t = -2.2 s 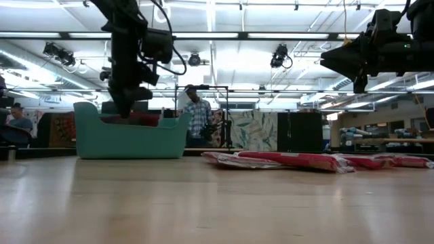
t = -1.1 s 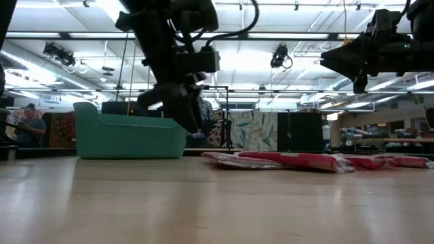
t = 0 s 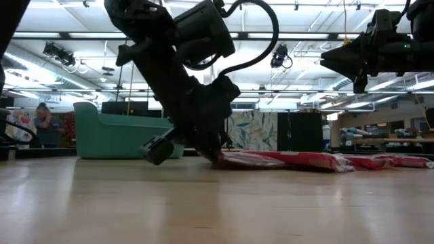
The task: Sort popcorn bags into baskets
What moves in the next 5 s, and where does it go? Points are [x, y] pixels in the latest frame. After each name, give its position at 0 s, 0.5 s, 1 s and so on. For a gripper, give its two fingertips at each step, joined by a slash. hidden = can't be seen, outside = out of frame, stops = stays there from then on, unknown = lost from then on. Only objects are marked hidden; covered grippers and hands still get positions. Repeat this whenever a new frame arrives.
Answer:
red popcorn bag: [248, 159] [222, 113] [167, 69] [132, 89] [130, 105] [131, 117] [132, 124] stops
red popcorn bag: [298, 161] [302, 164] [302, 164] [302, 164] [302, 164] [302, 164] [302, 164] [302, 164] [302, 164] [302, 164] [308, 163]
robot's left gripper: [222, 159]/[219, 162] [202, 111]/[201, 112] [154, 70]/[154, 71] [128, 86]/[128, 86] [127, 100]/[127, 101] [132, 111]/[136, 116] [167, 110]/[171, 109] [240, 113]/[237, 119] [278, 130]/[274, 144] [279, 149]/[271, 163] [273, 167]/[269, 172]

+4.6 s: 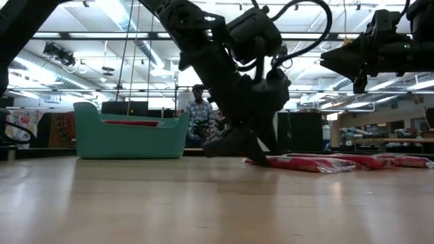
red popcorn bag: [302, 164] [310, 163] [280, 122] [193, 72] [147, 73] [132, 93] [127, 114] [129, 120] stops
robot's left gripper: [278, 152]/[270, 167] [271, 169]/[270, 171] [249, 112]/[249, 112] [177, 61]/[177, 61] [135, 61]/[135, 61] [123, 85]/[123, 85] [116, 108]/[117, 109] [174, 99]/[175, 100] [203, 95]/[202, 97] [178, 74]/[176, 74] [159, 52]/[158, 52]
robot's right gripper: [320, 57]/[320, 63] [320, 57]/[320, 63] [320, 57]/[320, 63] [320, 57]/[320, 63] [320, 57]/[320, 63] [320, 57]/[320, 63] [320, 57]/[320, 63] [320, 57]/[320, 63] [320, 57]/[320, 63] [321, 55]/[320, 62] [323, 41]/[321, 49]

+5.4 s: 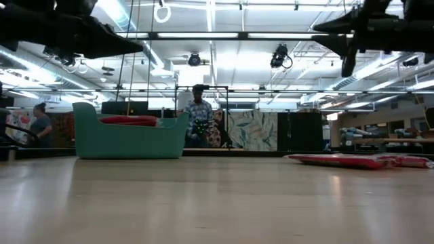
red popcorn bag: [342, 161] [342, 161] [342, 161] [342, 161] [342, 161] [344, 161] [347, 159] [299, 142] [240, 121] [193, 103] [173, 94]
robot's left gripper: [144, 47]/[142, 47] [131, 47]/[129, 47] [129, 56]/[126, 55] [127, 62]/[125, 60] [127, 63]/[124, 62] [127, 62]/[124, 62] [127, 62]/[124, 62] [127, 62]/[124, 62] [127, 61]/[124, 59] [145, 74]/[138, 71] [153, 79]/[148, 78]
robot's right gripper: [312, 29]/[310, 38] [276, 63]/[278, 69] [267, 96]/[271, 99] [321, 136]/[323, 134] [318, 152]/[321, 146] [325, 164]/[329, 154] [337, 172]/[338, 169] [311, 145]/[311, 145] [237, 98]/[237, 98] [197, 83]/[197, 83] [178, 69]/[178, 69]

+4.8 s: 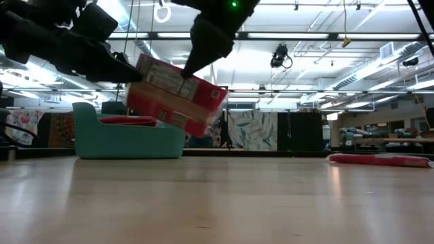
red popcorn bag: [176, 96] [168, 91] [157, 63] [147, 66] [138, 87] [133, 96] [134, 101] [127, 112] stops
robot's left gripper: [152, 79]/[145, 77] [151, 80]/[150, 80] [142, 57]/[142, 58] [135, 57]/[135, 57] [128, 81]/[129, 81] [124, 89]/[125, 89] [123, 94]/[125, 98] [120, 88]/[125, 95] [136, 63]/[136, 56] [134, 78]/[136, 75] [124, 61]/[125, 59]
robot's right gripper: [183, 74]/[183, 74] [187, 67]/[187, 66] [233, 49]/[238, 44] [271, 75]/[276, 67] [276, 80]/[280, 72] [273, 79]/[278, 72] [269, 80]/[274, 73] [269, 81]/[273, 74] [273, 93]/[277, 87] [269, 108]/[276, 103] [300, 123]/[305, 117]

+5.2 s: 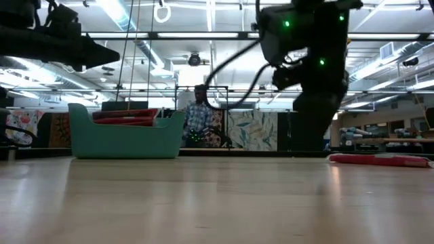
red popcorn bag: [381, 161] [381, 161] [381, 161] [380, 161] [351, 152] [282, 117] [205, 94] [161, 77] [145, 79] [140, 82] [148, 103]
robot's left gripper: [120, 58]/[121, 56] [119, 68]/[120, 66] [119, 74]/[120, 72] [119, 74]/[120, 72] [119, 75]/[118, 72] [120, 69]/[118, 66] [126, 67]/[122, 63] [121, 68]/[119, 62] [118, 66]/[115, 58] [115, 58]/[109, 48] [115, 56]/[108, 46]
robot's right gripper: [319, 139]/[324, 132] [333, 150]/[336, 142] [362, 157]/[367, 153] [363, 168]/[367, 161] [353, 161]/[354, 160] [268, 103]/[268, 103] [198, 77]/[198, 77] [158, 65]/[158, 65] [143, 74]/[143, 74] [138, 70]/[138, 70] [145, 86]/[146, 85]

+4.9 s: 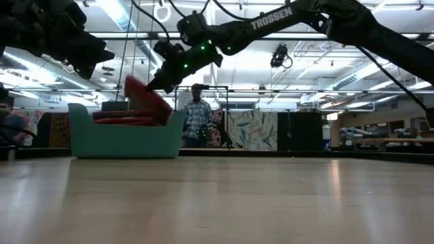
red popcorn bag: [149, 101] [144, 109] [142, 113] stops
robot's left gripper: [115, 56]/[108, 46] [116, 60]/[110, 51] [120, 59]/[116, 52] [120, 54]/[117, 48] [123, 57]/[121, 52] [124, 61]/[121, 56] [124, 60]/[121, 54] [124, 60]/[121, 54] [122, 44]/[120, 38] stops
robot's right gripper: [145, 84]/[146, 83] [147, 78]/[150, 76] [183, 76]/[186, 76] [216, 89]/[217, 89] [260, 68]/[262, 69] [293, 72]/[293, 74] [316, 88]/[316, 90] [318, 81]/[318, 83] stops

